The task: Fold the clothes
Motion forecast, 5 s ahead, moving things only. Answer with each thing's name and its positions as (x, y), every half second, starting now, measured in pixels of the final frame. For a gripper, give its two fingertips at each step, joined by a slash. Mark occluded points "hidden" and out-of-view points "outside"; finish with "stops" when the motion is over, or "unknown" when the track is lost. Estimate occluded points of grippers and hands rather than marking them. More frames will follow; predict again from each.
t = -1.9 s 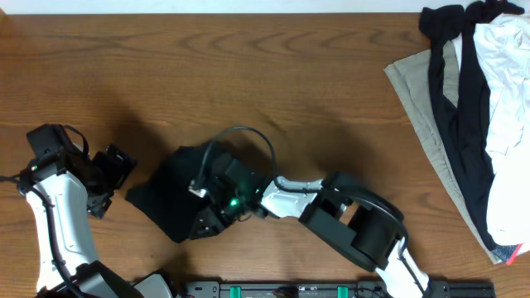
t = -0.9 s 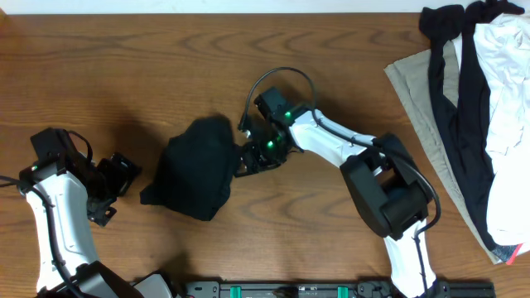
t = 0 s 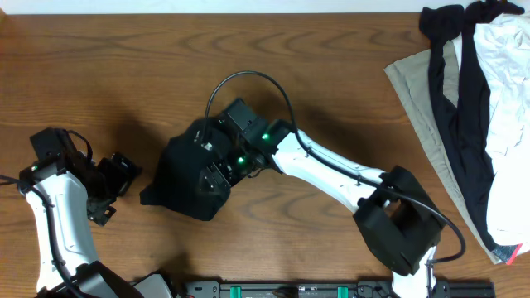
folded black garment: (193, 171) (193, 171) (203, 170) (214, 168) (217, 168) (217, 168) (217, 166) (216, 163) (128, 131) (107, 127) (95, 145)
robot's left gripper: (114, 208)/(139, 174) (114, 208)/(139, 174) (114, 209)/(139, 175) (123, 200)/(147, 168) (142, 189)/(167, 161) (165, 200)/(188, 172) (191, 187)/(204, 175) (187, 172)/(188, 171) (103, 127)/(104, 127) (88, 130)/(90, 129) (59, 168)/(84, 144)
robot's right gripper: (200, 191)/(214, 181) (184, 206)/(196, 196) (216, 214)/(229, 206) (233, 199)/(246, 191) (240, 166)/(259, 151) (252, 163)/(271, 149) (253, 164)/(273, 151) (257, 166)/(277, 153) stops

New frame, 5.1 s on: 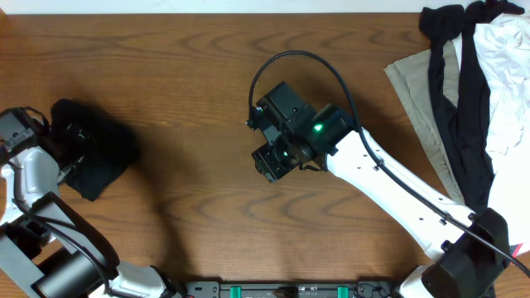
robot's left gripper: (64, 170)/(90, 140) (71, 146)/(89, 112) (64, 126)/(81, 94) (71, 168)/(78, 135) (65, 158)/(69, 127) (67, 105)/(84, 80) (157, 121)/(192, 109) (154, 153)/(195, 145) (156, 160)/(204, 163) (136, 167)/(187, 169) (134, 167)/(186, 169)
robot's right gripper: (260, 168)/(280, 154) (262, 171)/(282, 157) (262, 171)/(282, 157) (265, 175)/(286, 161) (265, 175)/(286, 160) (257, 157)/(288, 139) (316, 107)/(354, 106) (346, 124)/(387, 127) (366, 138)/(413, 137) (361, 187)/(403, 187) (361, 195)/(402, 195)

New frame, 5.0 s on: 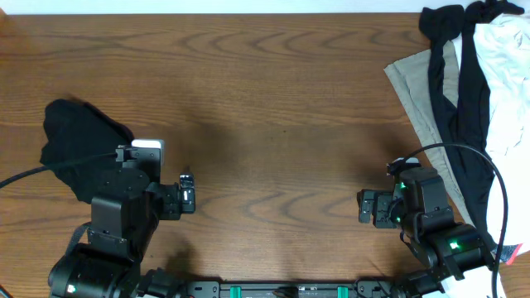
robot's left gripper: (134, 167)/(186, 169) (134, 167)/(186, 169) (134, 167)/(186, 169) (134, 167)/(186, 169) (134, 167)/(186, 169) (134, 167)/(186, 169) (134, 167)/(186, 169) (134, 167)/(186, 169) (132, 168)/(184, 170) (119, 191)/(169, 186) (128, 164)/(175, 159)
robot's right gripper: (361, 195)/(402, 195) (362, 194)/(404, 194) (373, 192)/(417, 191) (398, 212)/(447, 212) (401, 189)/(449, 193) (408, 157)/(455, 161) (397, 164)/(442, 167) stops

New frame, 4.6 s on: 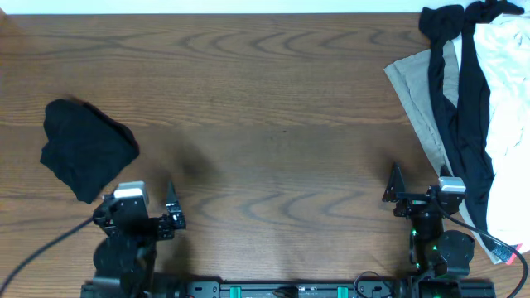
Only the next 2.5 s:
robot's left gripper: (120, 187)/(170, 181) (131, 163)/(177, 159) (142, 169)/(185, 167) stops

